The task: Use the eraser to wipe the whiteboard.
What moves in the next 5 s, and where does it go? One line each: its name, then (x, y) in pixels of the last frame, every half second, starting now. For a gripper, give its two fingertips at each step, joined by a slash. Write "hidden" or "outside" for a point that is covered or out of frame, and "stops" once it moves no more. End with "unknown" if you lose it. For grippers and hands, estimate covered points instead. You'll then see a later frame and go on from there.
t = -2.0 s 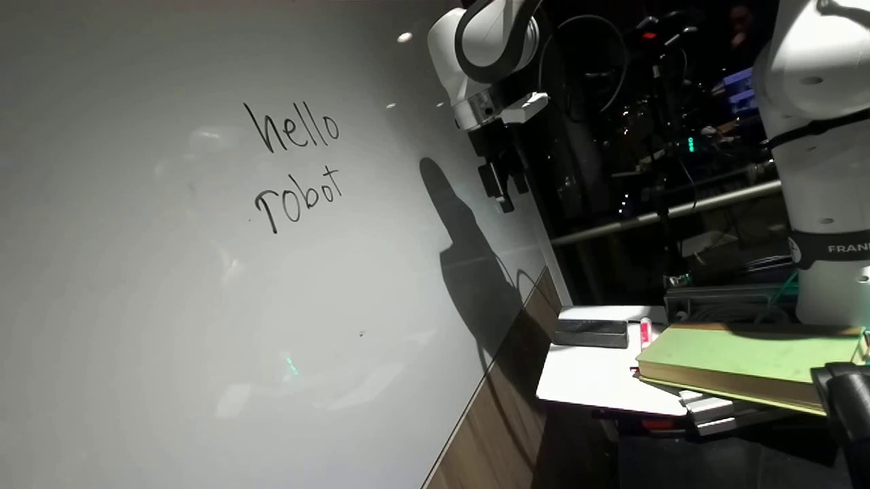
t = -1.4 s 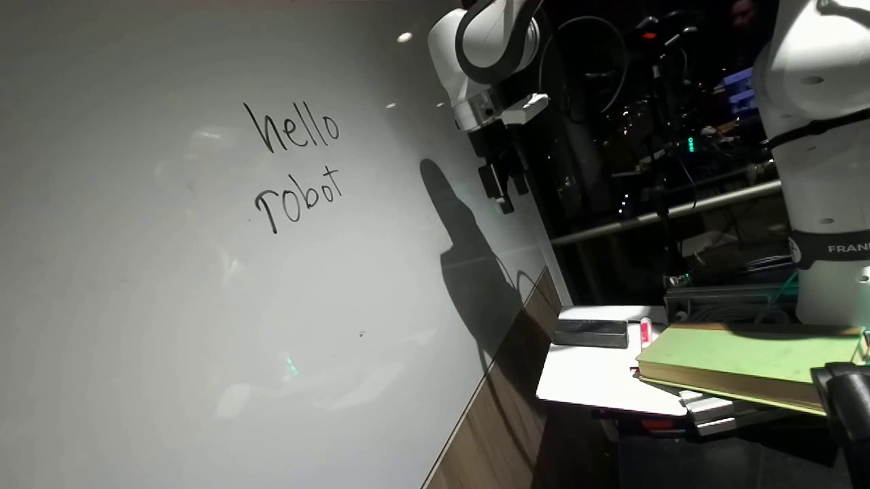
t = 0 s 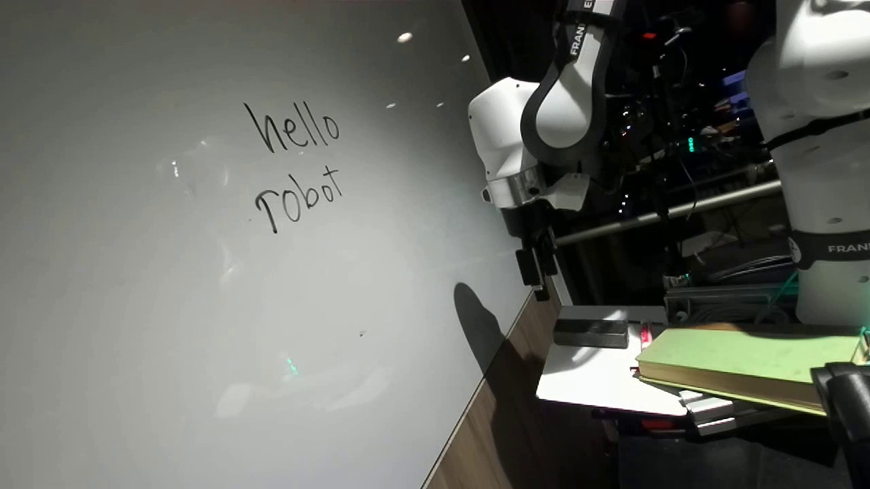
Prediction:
black whiteboard eraser: (590, 333) (590, 333) (590, 333) (590, 333) (591, 333) (581, 356) (587, 378) (580, 375) (573, 373) stops
gripper: (551, 274)/(544, 298) (568, 292)/(563, 319) (585, 300)/(581, 327) (595, 310)/(592, 338) (595, 323)/(594, 340) (584, 345)/(585, 365) (590, 366)/(593, 390) (573, 352)/(570, 374) (573, 350)/(569, 372) (574, 349)/(569, 378) (562, 336)/(554, 373)

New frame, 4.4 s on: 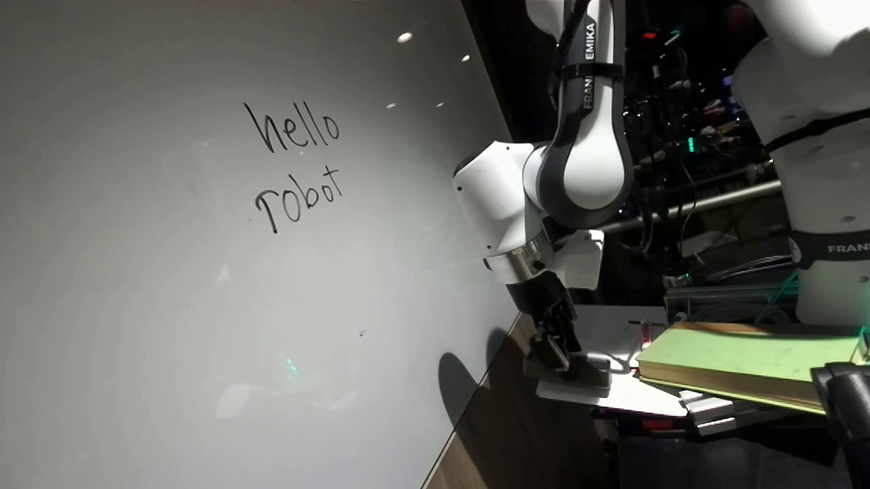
black whiteboard eraser: (567, 371) (568, 372) (570, 374) (571, 375) (571, 375) (570, 374) (568, 372) (555, 359) (493, 297) (431, 236) (384, 190)
gripper: (574, 351)/(570, 376) (566, 339)/(559, 376) (558, 315)/(550, 348) (563, 321)/(560, 357) (574, 334)/(576, 372) (587, 344)/(591, 382) (592, 355)/(594, 378) (581, 352)/(581, 375) (523, 323)/(518, 343) (448, 254)/(434, 267) (404, 203)/(386, 210)

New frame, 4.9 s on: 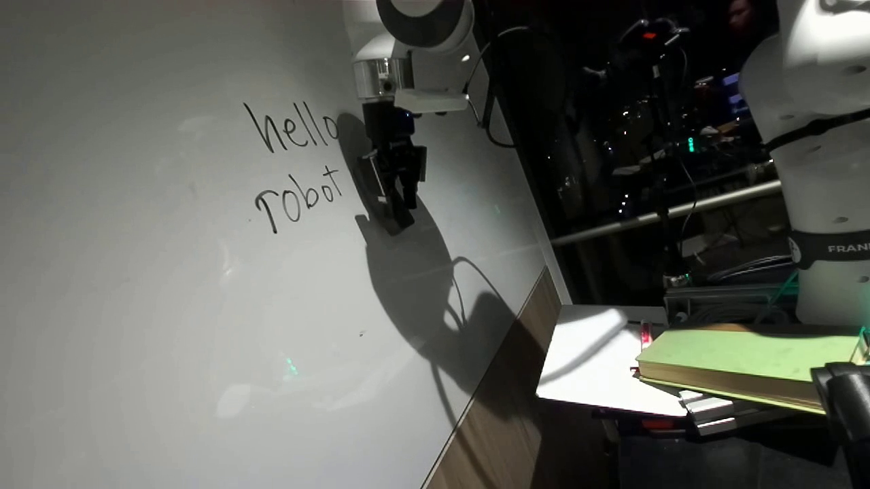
black whiteboard eraser: (386, 192) (377, 185) (342, 173) (295, 157) (260, 171) (233, 199) (273, 209) (347, 203) (353, 174) (353, 145) (337, 108)
gripper: (411, 208)/(394, 216) (402, 202)/(384, 209) (387, 191)/(368, 197) (330, 173)/(304, 177) (282, 201)/(246, 206) (273, 217)/(239, 225) (311, 224)/(283, 235) (379, 216)/(360, 227) (403, 198)/(386, 208) (388, 163)/(370, 171) (369, 123)/(349, 129)

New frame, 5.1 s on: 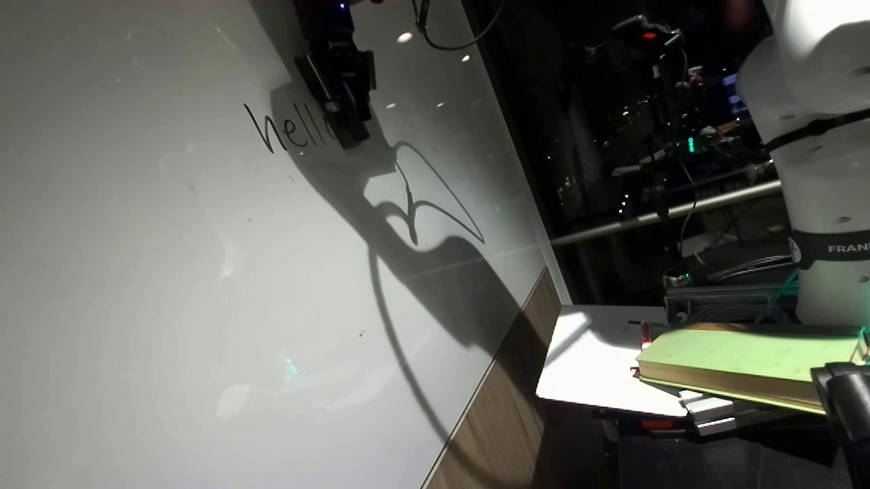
black whiteboard eraser: (334, 103) (305, 99) (251, 109) (203, 123) (252, 183) (245, 152) (247, 111) (301, 111) (340, 123) (421, 163) (548, 242)
gripper: (366, 121)/(347, 126) (341, 118)/(319, 122) (284, 125)/(254, 129) (247, 142)/(211, 147) (295, 196)/(266, 208) (289, 168)/(259, 177) (290, 129)/(262, 135) (335, 128)/(312, 135) (375, 136)/(356, 143) (449, 165)/(437, 176) (574, 233)/(572, 250)

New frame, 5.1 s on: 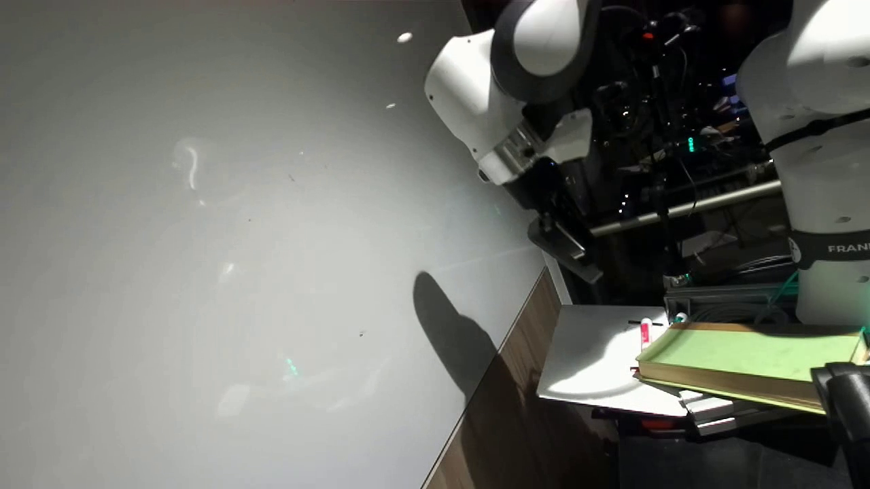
black whiteboard eraser: (565, 253) (579, 284) (592, 315) (601, 336) (601, 336) (601, 336) (601, 336) (590, 335) (579, 334) (571, 333) (570, 332)
gripper: (587, 242)/(587, 260) (614, 278)/(614, 296) (622, 291)/(622, 309) (583, 294)/(581, 309) (569, 290)/(568, 312) (561, 298)/(561, 326) (568, 306)/(570, 334) (580, 322)/(582, 341) (575, 324)/(576, 341) (548, 319)/(548, 336) (548, 321)/(547, 338)

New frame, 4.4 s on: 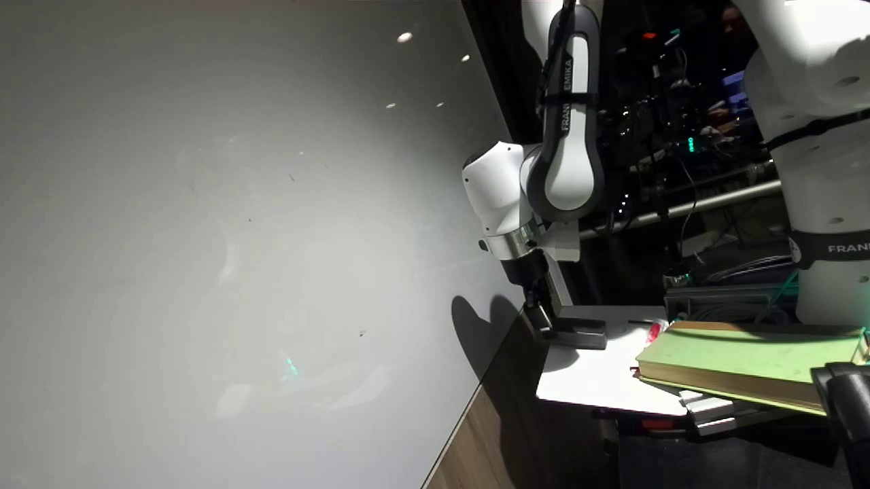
gripper: (551, 320)/(551, 336) (548, 321)/(547, 338) (548, 321)/(547, 338) (551, 321)/(550, 338) (554, 315)/(553, 341) (546, 304)/(543, 333) (521, 259)/(515, 284) (502, 212)/(492, 232) (503, 201)/(491, 219) stops

